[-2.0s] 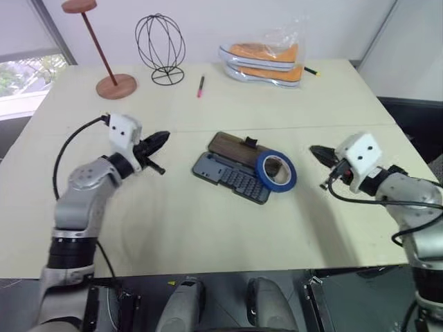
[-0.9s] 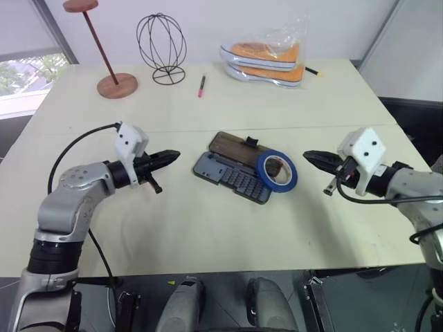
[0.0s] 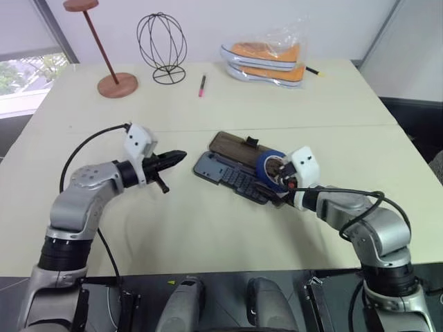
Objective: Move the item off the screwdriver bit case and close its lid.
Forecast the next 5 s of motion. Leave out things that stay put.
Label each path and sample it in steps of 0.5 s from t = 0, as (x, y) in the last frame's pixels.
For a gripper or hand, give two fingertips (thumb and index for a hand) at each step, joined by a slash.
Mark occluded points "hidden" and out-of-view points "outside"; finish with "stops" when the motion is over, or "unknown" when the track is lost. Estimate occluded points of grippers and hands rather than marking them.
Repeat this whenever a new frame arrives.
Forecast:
blue tape roll: (276, 171) (276, 171) (273, 172) (300, 156) (317, 143) (354, 131) (398, 140) (382, 153) stops
screwdriver bit case: (239, 167) (239, 167) (237, 165) (262, 156) stops
left gripper: (186, 152)/(186, 154) (185, 154)/(186, 156) (183, 154)/(184, 156) (185, 154)/(186, 156) (191, 154)/(191, 156) (195, 154)/(195, 156) stops
right gripper: (252, 185)/(273, 164) (255, 183)/(271, 167) (260, 179)/(265, 174) (285, 167)/(291, 161) (300, 156)/(306, 151) (336, 140)/(340, 136) (377, 140)/(381, 138) (354, 147)/(387, 139) (316, 125)/(342, 109) (288, 137)/(306, 122) (282, 146)/(300, 130)

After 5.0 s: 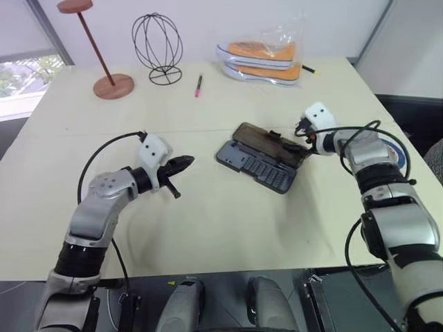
blue tape roll: (382, 153) (380, 152) (375, 151) (372, 150) (372, 150) (375, 151) (375, 151) (375, 151) (379, 154) stops
screwdriver bit case: (261, 158) (260, 157) (251, 155) (237, 172) (227, 199) (226, 200) (230, 194) stops
left gripper: (194, 157)/(195, 159) (193, 158)/(194, 160) (193, 157)/(193, 159) (192, 156)/(193, 158) (192, 153)/(192, 155) (192, 155)/(192, 157) (193, 153)/(194, 155) (200, 158)/(201, 160) (210, 174)/(211, 176) (200, 206)/(200, 208) (195, 209)/(195, 211)
right gripper: (282, 146)/(300, 130) (290, 149)/(299, 142) (285, 150)/(289, 146) (269, 156)/(270, 154) (248, 163)/(249, 160) (244, 162)/(245, 160) (253, 161)/(253, 159) (264, 167)/(261, 138) (267, 169)/(271, 138) (248, 161)/(255, 131) (246, 170)/(248, 140)
human hand: outside outside (436, 122)/(428, 120) (437, 127)/(429, 125) (436, 131)/(428, 127) outside outside outside outside (440, 124)/(435, 120) (431, 116)/(421, 118)

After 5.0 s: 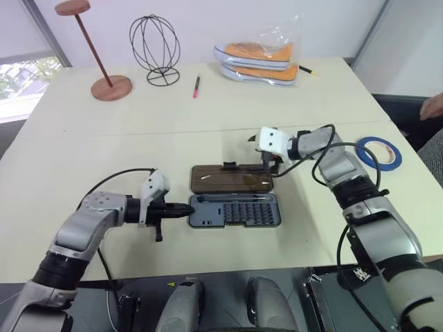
blue tape roll: (379, 154) (377, 153) (377, 153) (373, 154) (374, 153) (377, 154) (377, 153) (375, 152) (374, 152) (370, 151) (374, 152)
left gripper: (195, 209)/(195, 211) (204, 213)/(204, 215) (206, 212)/(206, 214) (205, 210)/(205, 212) (206, 209)/(206, 211) (207, 207)/(207, 210) (207, 204)/(207, 206) stops
right gripper: (246, 170)/(248, 140) (251, 173)/(255, 145) (253, 169)/(260, 144) (253, 167)/(254, 165) (253, 159)/(253, 157) (256, 168)/(256, 166) (253, 161)/(253, 153) (248, 166)/(249, 146) (250, 171)/(255, 152) (251, 165)/(251, 162) (254, 156)/(254, 153)
human hand: (431, 116)/(421, 118) (430, 135)/(424, 130) (433, 133)/(428, 129) (427, 134)/(422, 129) (429, 134)/(423, 129) (434, 136)/(428, 131) (432, 135)/(425, 130) (429, 133)/(423, 128) (428, 132)/(422, 127) (424, 129)/(417, 124) (429, 132)/(423, 126)

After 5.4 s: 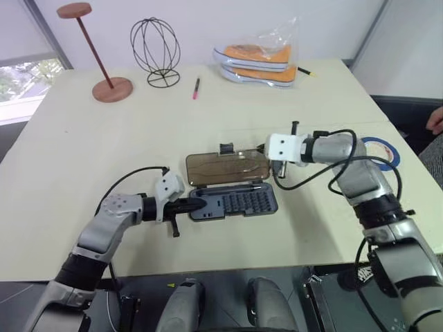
screwdriver bit case: (230, 186) (230, 188) (229, 188) (224, 188) (223, 188) (223, 188) (223, 188) (222, 193) (223, 204) stops
left gripper: (206, 202)/(206, 204) (205, 198)/(205, 200) (204, 197)/(204, 199) (203, 159)/(204, 161) (182, 134)/(183, 137) (188, 155)/(188, 157) (192, 160)/(193, 162) (191, 167)/(191, 169) (181, 186)/(181, 188) (187, 151)/(187, 154) (203, 167)/(203, 169)
right gripper: (257, 149)/(257, 147) (261, 155)/(261, 152) (259, 155)/(259, 152) (256, 157)/(256, 155) (255, 158)/(255, 156) (255, 158)/(255, 156) (258, 171)/(262, 143) (266, 143)/(283, 107) (263, 150)/(282, 119) (244, 189)/(249, 177) (225, 239)/(226, 237)

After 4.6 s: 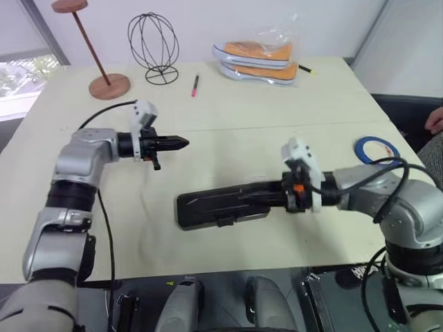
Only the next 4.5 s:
blue tape roll: (377, 153) (379, 153) (380, 153) (378, 152) (371, 152) (364, 153) (359, 154) (368, 158) (367, 156) (375, 154)
screwdriver bit case: (224, 206) (224, 206) (224, 206) (223, 207) (218, 208) (212, 212) (207, 215) (213, 212) (209, 202) (213, 201)
left gripper: (189, 142)/(189, 144) (206, 170)/(206, 172) (217, 172)/(217, 174) (221, 185)/(220, 187) (217, 189)/(216, 191) (211, 193)/(210, 195) (207, 197)/(206, 199) (214, 193)/(213, 195) (192, 172)/(192, 174) (182, 167)/(182, 169)
right gripper: (239, 198)/(241, 190) (224, 241)/(225, 239) (220, 230)/(221, 228) (218, 226)/(220, 224) (213, 224)/(215, 222) (209, 227)/(210, 225) (206, 230)/(207, 228) (210, 225)/(211, 223) (230, 207)/(231, 205) (258, 183)/(259, 181)
human hand: (433, 133)/(426, 128) (434, 132)/(428, 127) (435, 133)/(428, 128) (432, 132)/(425, 127) (425, 132)/(418, 127) (417, 132)/(411, 127) (411, 133)/(405, 128) (426, 138)/(419, 133) (426, 138)/(419, 133) (438, 141)/(432, 136)

